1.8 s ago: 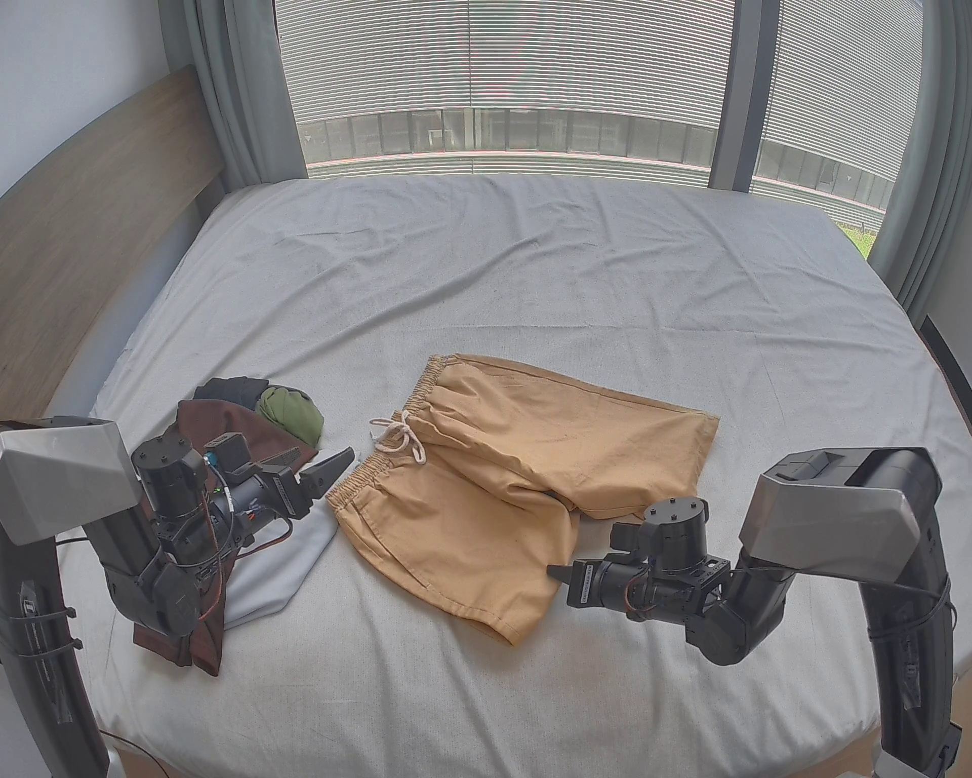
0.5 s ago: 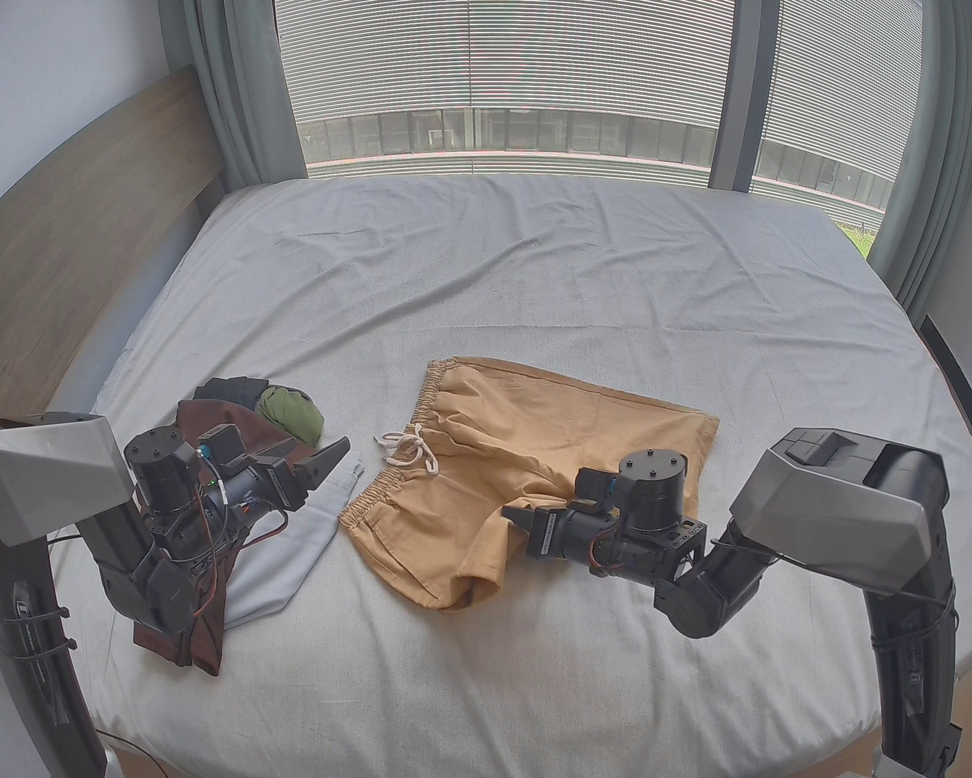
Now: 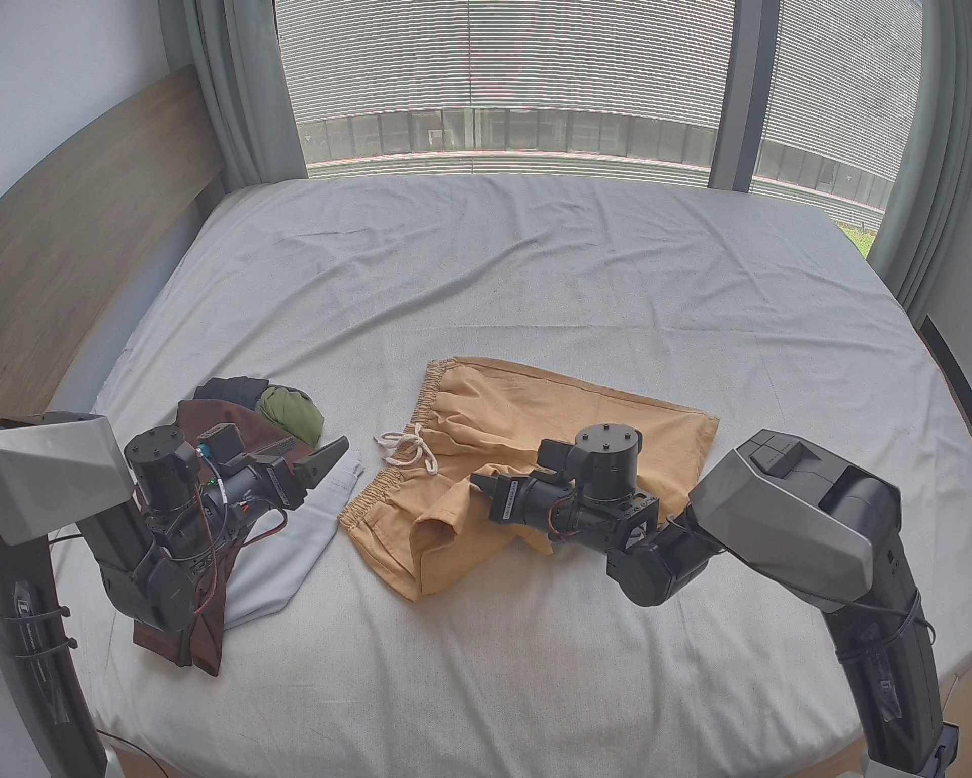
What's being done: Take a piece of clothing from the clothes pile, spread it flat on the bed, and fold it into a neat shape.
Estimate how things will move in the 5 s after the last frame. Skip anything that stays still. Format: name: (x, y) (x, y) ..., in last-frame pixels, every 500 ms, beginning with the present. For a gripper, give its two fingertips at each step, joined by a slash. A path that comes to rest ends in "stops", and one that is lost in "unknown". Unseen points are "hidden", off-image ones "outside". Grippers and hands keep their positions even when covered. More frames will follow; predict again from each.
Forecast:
robot's left gripper: (293, 439)/(343, 441) (294, 441)/(344, 443) (295, 443)/(345, 445) (294, 444)/(344, 445) (303, 455)/(354, 457) (310, 462)/(361, 465) stops
robot's right gripper: (475, 472)/(477, 472) (462, 451)/(465, 451) (450, 453)/(475, 455) (457, 415)/(514, 423) (498, 500)/(556, 503) (505, 535)/(562, 536) (467, 549)/(523, 553) (440, 540)/(493, 556) (410, 525)/(461, 552) (409, 515)/(459, 547) (427, 496)/(474, 529)

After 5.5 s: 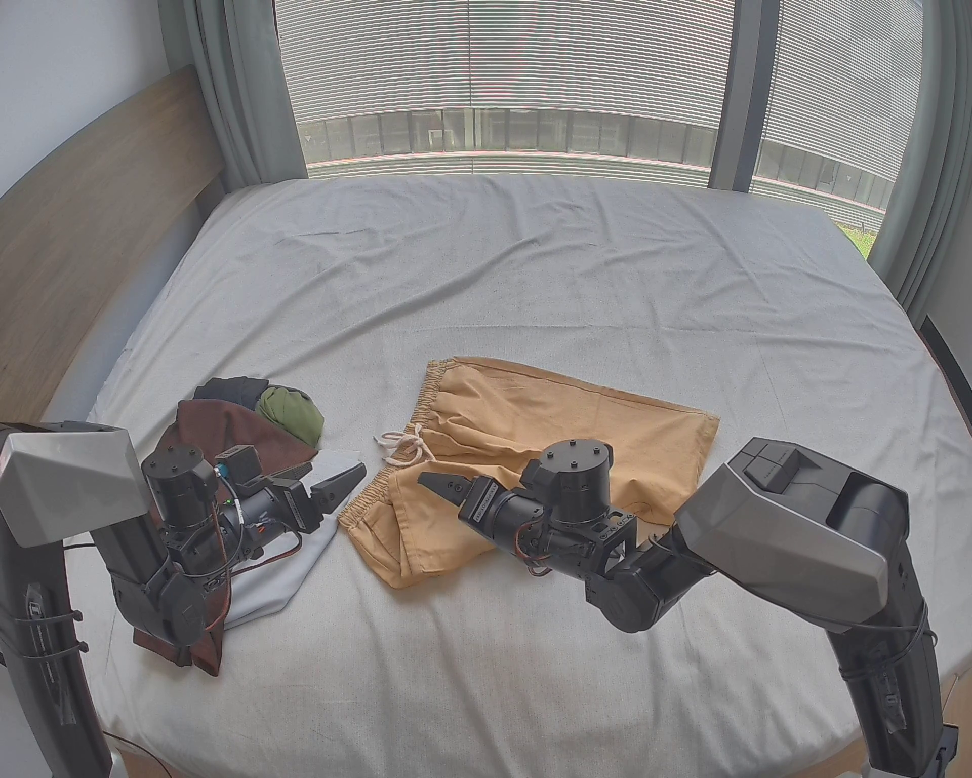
robot's right gripper: (423, 473)/(469, 508) (424, 513)/(475, 548) (383, 547)/(441, 581) (370, 549)/(430, 584) (383, 535)/(442, 571) (386, 512)/(443, 550) (392, 489)/(447, 529) (412, 498)/(431, 512) (439, 516)/(441, 518) (513, 486)/(516, 488) (609, 457)/(612, 459)

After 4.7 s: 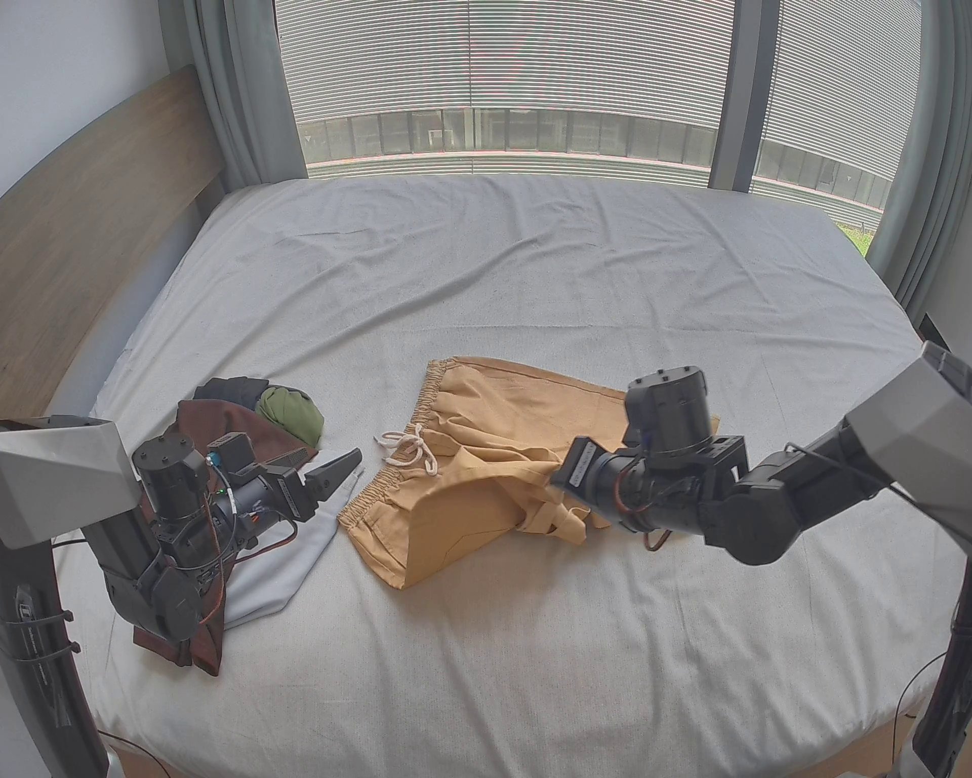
tan drawstring shorts: (518, 462) (535, 471) (539, 468) (528, 479) (527, 498) (527, 505) stops
robot's left gripper: (305, 450)/(357, 453) (306, 449)/(357, 452) (306, 450)/(357, 453) (307, 458)/(358, 461) (304, 466)/(354, 468) (306, 474)/(356, 477) (309, 478)/(359, 481) (313, 488)/(363, 491) (338, 535)/(384, 526) (341, 525)/(388, 514) (352, 515)/(384, 507)
robot's right gripper: (552, 473)/(555, 476) (632, 445)/(635, 447) (665, 426)/(668, 428) (661, 518)/(665, 519) (658, 606)/(661, 607) (648, 642)/(652, 642) (626, 627)/(683, 635) (660, 566)/(712, 588) (675, 551)/(723, 577) (676, 545)/(724, 571) (682, 539)/(729, 566)

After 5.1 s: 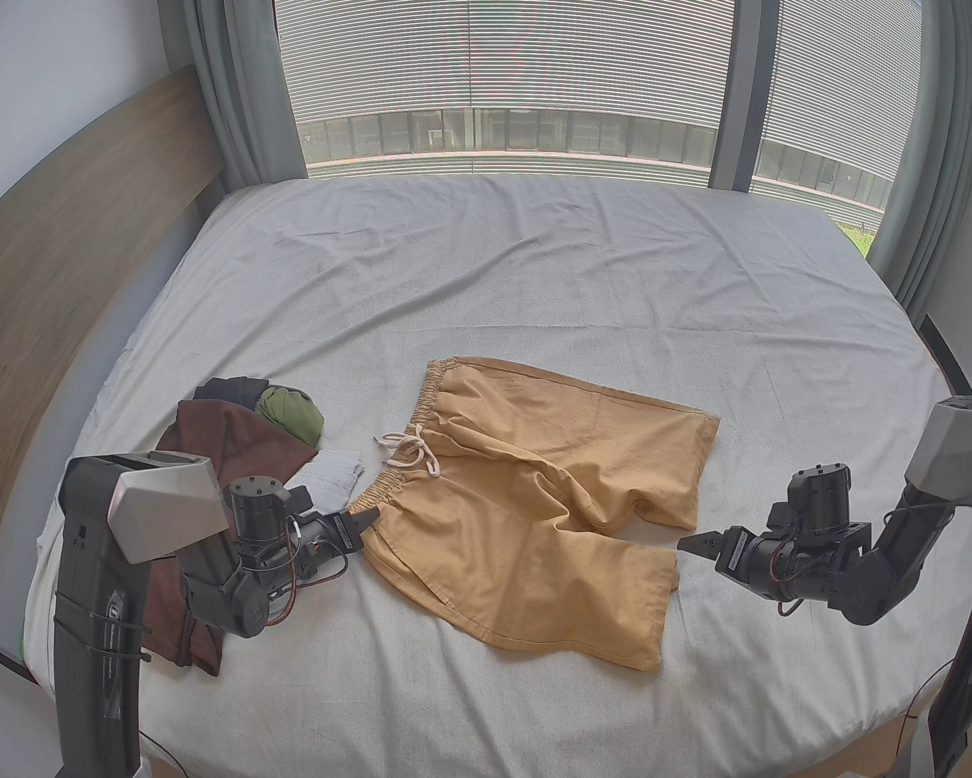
tan drawstring shorts: (527, 509) (523, 520) (517, 527) stops
robot's left gripper: (357, 514)/(378, 509) (336, 546)/(340, 545) (320, 575)/(324, 575) (299, 571)/(349, 569) stops
robot's right gripper: (682, 540)/(729, 567) (679, 545)/(726, 571) (662, 548)/(710, 575) (639, 533)/(685, 562) (627, 528)/(674, 559) (657, 543)/(659, 545) (668, 527)/(671, 528) (638, 553)/(691, 574) (621, 585)/(675, 602) (606, 609)/(658, 623) (627, 638)/(630, 638)

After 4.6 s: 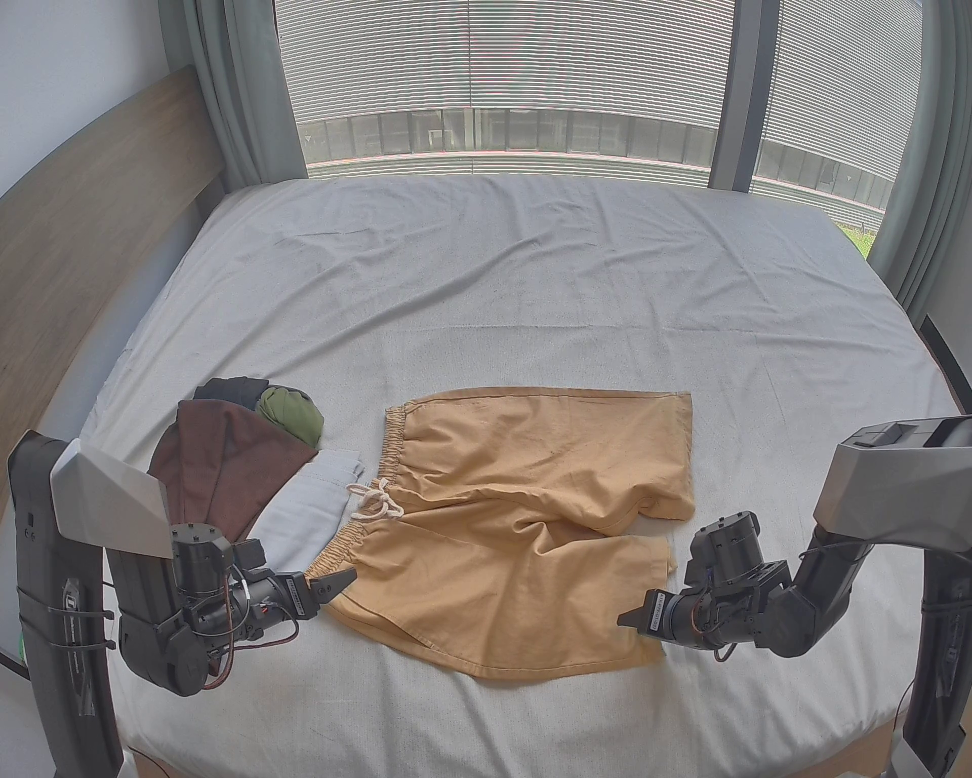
robot's right gripper: (618, 614)/(647, 623) (625, 652)/(628, 652) (604, 645)/(636, 651) (628, 587)/(681, 612) (625, 557)/(675, 586) (619, 544)/(667, 578) (649, 545)/(652, 547) (662, 527)/(664, 529) (666, 529)/(668, 529) (637, 529)/(691, 549) (618, 554)/(672, 573)

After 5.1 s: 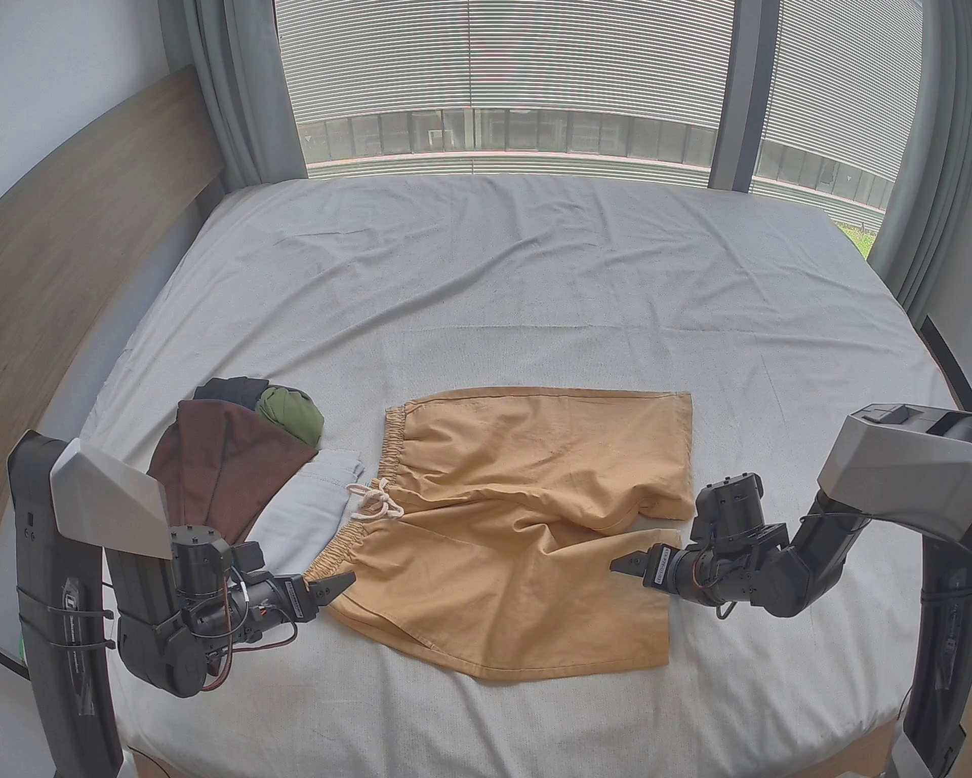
robot's right gripper: (615, 560)/(670, 578) (616, 591)/(619, 592) (597, 614)/(600, 615) (594, 642)/(597, 643) (615, 629)/(674, 646) (660, 573)/(710, 606) (640, 574)/(695, 607) (622, 592)/(683, 618) (641, 601)/(651, 606) (671, 568)/(676, 570) (690, 523)/(694, 526)

